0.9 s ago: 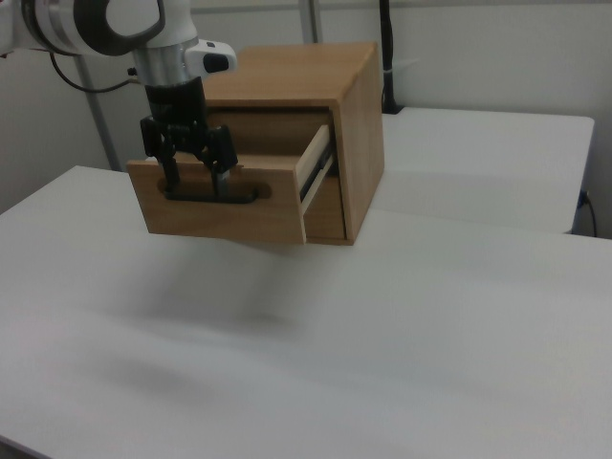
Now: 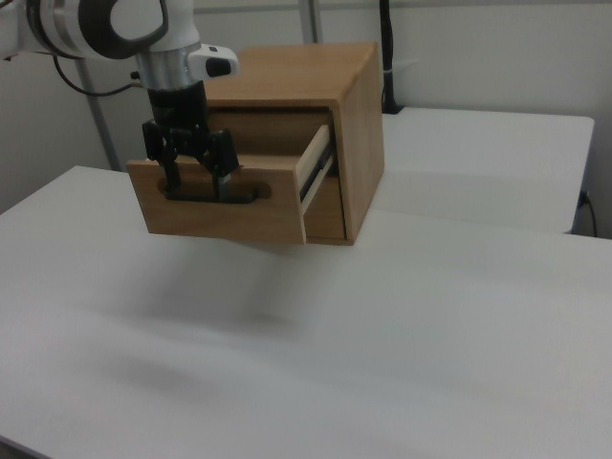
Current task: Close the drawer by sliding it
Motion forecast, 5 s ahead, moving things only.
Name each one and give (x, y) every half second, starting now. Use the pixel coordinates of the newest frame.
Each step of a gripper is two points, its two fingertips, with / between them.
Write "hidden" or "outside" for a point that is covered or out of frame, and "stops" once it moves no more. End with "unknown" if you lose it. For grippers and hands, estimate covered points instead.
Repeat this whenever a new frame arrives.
wooden drawer with black handle: (233, 186) (233, 186) (235, 184) (236, 182) (242, 173) (251, 160) (259, 147) (263, 143) stops
gripper: (222, 196)/(179, 187) (206, 202)/(200, 201) (202, 204)/(202, 204) (203, 219)/(203, 219) (214, 196)/(214, 196) (238, 176)/(238, 176) (260, 162)/(260, 162) (266, 155)/(266, 155) (260, 158)/(260, 158) (233, 176)/(226, 175) (231, 180)/(196, 169)

